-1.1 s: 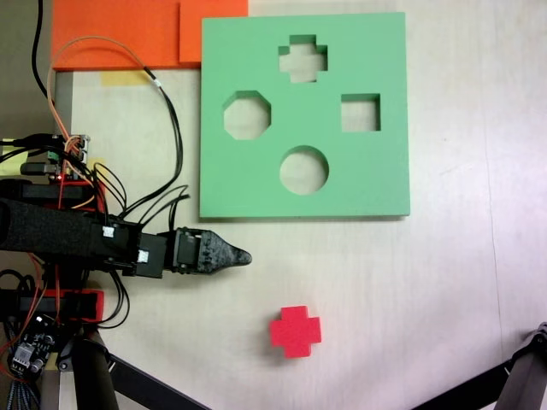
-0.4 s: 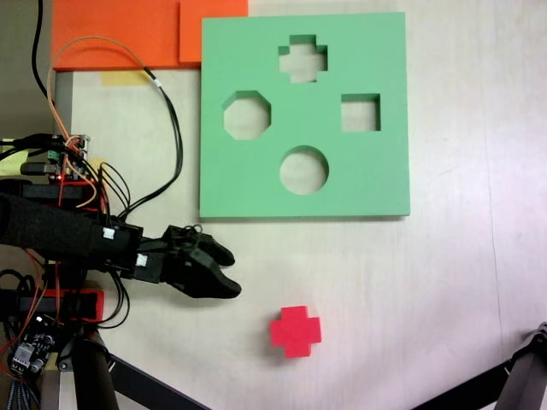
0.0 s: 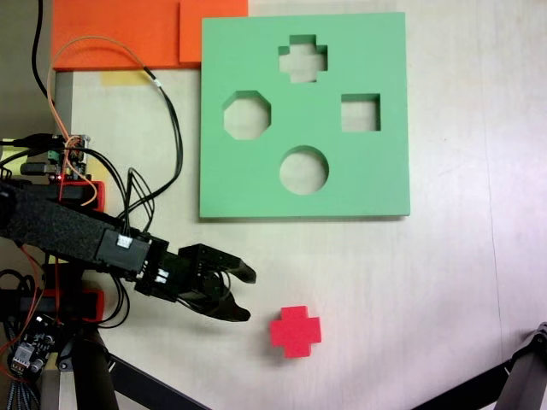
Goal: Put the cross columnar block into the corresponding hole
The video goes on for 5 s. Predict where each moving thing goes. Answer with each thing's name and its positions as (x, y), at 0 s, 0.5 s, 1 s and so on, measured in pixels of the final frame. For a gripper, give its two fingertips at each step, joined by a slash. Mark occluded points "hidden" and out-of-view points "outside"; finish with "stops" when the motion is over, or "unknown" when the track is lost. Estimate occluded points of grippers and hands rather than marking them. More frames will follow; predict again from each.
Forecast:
red cross-shaped block: (296, 331) (296, 331) (296, 331) (296, 327) (294, 324) (291, 275) (296, 167) (294, 90) (297, 74) (300, 59) (302, 51)
black robot gripper: (250, 316)/(255, 278) (290, 359)/(296, 304) (292, 357)/(297, 305) (292, 351)/(297, 307) (289, 345)/(294, 304) (279, 298)/(290, 252) (279, 191)/(290, 143) (275, 116)/(285, 70) (278, 102)/(287, 56) (282, 87)/(289, 41) (291, 79)/(295, 32)

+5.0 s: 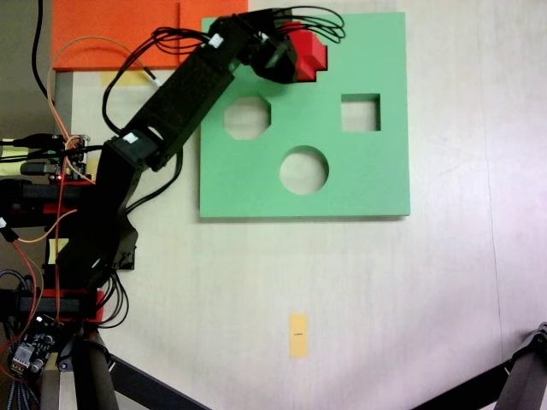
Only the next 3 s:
black robot gripper: (291, 79)/(295, 32) (296, 81)/(291, 26) (315, 93)/(287, 57) (335, 187)/(311, 156) (300, 234)/(295, 212) (255, 245)/(252, 245) (250, 241)/(248, 242)

